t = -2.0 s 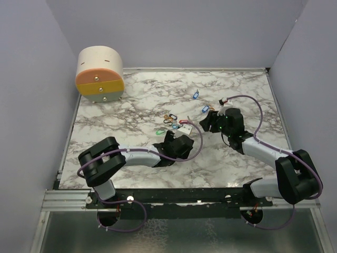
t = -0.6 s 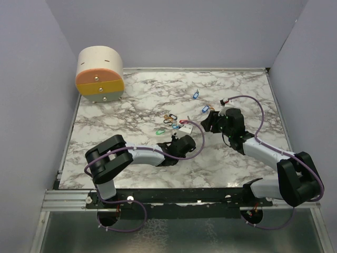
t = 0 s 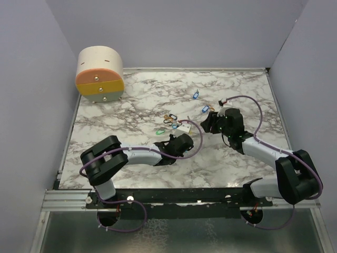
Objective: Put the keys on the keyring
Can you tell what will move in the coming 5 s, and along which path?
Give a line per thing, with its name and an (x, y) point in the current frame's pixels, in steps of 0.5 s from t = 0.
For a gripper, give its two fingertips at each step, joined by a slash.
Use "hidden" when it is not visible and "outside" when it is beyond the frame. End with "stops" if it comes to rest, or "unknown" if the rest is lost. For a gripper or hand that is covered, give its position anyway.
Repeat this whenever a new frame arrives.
robot's left gripper: (179, 146)/(179, 146) (171, 139)/(180, 142) (178, 142)/(189, 150) (182, 146)/(191, 155) (185, 145)/(194, 154) (185, 146)/(194, 155) (185, 148)/(193, 156) (184, 150)/(192, 157) (185, 148)/(192, 153) (187, 149)/(188, 150) (186, 148)/(187, 149)
robot's right gripper: (201, 124)/(208, 123) (197, 128)/(203, 127) (201, 121)/(210, 121) (204, 119)/(213, 119) stops

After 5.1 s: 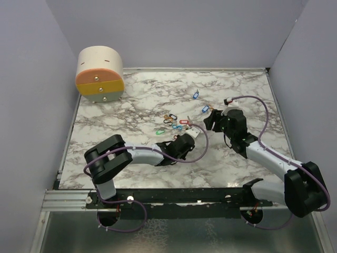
robot's left gripper: (185, 148)/(185, 148) (170, 132)/(170, 132) (163, 135)/(163, 136) (162, 135)/(162, 136) stops
robot's right gripper: (205, 120)/(214, 120) (197, 127)/(204, 126) (187, 129)/(193, 127) (185, 124)/(192, 123) (185, 123)/(191, 122) (185, 121)/(190, 120) (186, 120)/(189, 120) (188, 121)/(189, 121) (191, 120)/(193, 120) (188, 122)/(194, 121) (188, 127)/(194, 125)

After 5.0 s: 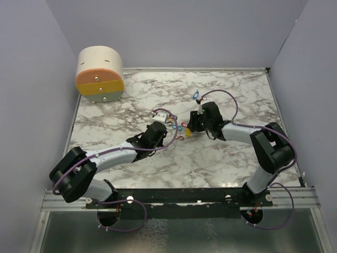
robot's right gripper: (187, 126)/(194, 125) (187, 135)/(193, 135) (184, 132)/(190, 132) (184, 128)/(190, 128) (185, 126)/(191, 126) (186, 125)/(192, 125) (185, 124)/(190, 124) (187, 127)/(192, 128) (181, 129)/(187, 129) (183, 126)/(190, 126) (185, 124)/(189, 124)

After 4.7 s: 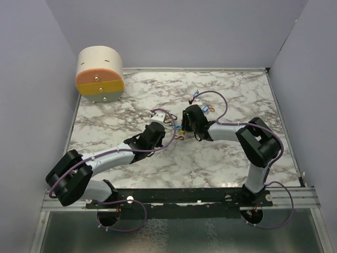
key with yellow tag: (182, 131) (184, 129) (185, 129) (186, 129) (185, 129) (183, 130) (184, 131) (184, 131) (184, 131) (184, 131) (194, 132)
robot's right gripper: (183, 124)/(189, 124) (187, 124)/(188, 124) (192, 130)/(193, 130) (191, 134)/(194, 134) (187, 131)/(191, 131) (186, 129)/(190, 129) (186, 128)/(188, 128) (188, 130)/(190, 130) (187, 133)/(190, 132) (187, 133)/(189, 133) (193, 131)/(194, 131)

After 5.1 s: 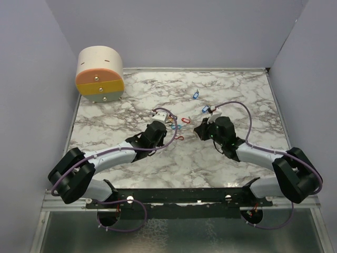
key with yellow tag: (196, 133) (193, 131) (191, 133) (188, 135) (187, 135) (186, 135) (186, 135) (187, 135) (187, 134) (189, 133) hidden
blue carabiner keyring: hidden hidden (181, 128) (185, 129) (186, 130) (186, 131) (187, 131) (187, 131) (188, 131) (191, 128) hidden
robot's left gripper: (161, 136)/(162, 136) (171, 128)/(172, 128) (178, 130)/(179, 130) (182, 130)/(182, 130) (183, 131)/(183, 131) (183, 131)/(184, 132) (184, 132)/(184, 132) (184, 132)/(185, 132) (186, 131)/(186, 132) (188, 129)/(188, 130) (192, 132)/(192, 132)
robot's right gripper: (195, 129)/(195, 129) (194, 128)/(194, 128) (189, 130)/(190, 130) (188, 132)/(188, 132) (187, 133)/(188, 133) (187, 132)/(188, 132) (189, 131)/(189, 131) (192, 126)/(195, 124) (198, 122)/(206, 121) (197, 125)/(205, 123) (199, 125)/(208, 124)

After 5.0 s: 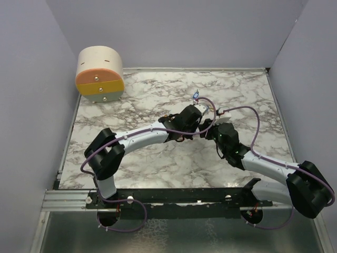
robot's right gripper: (199, 125)/(208, 124) (201, 129)/(209, 127) (193, 134)/(199, 131) (191, 135)/(197, 132) stops

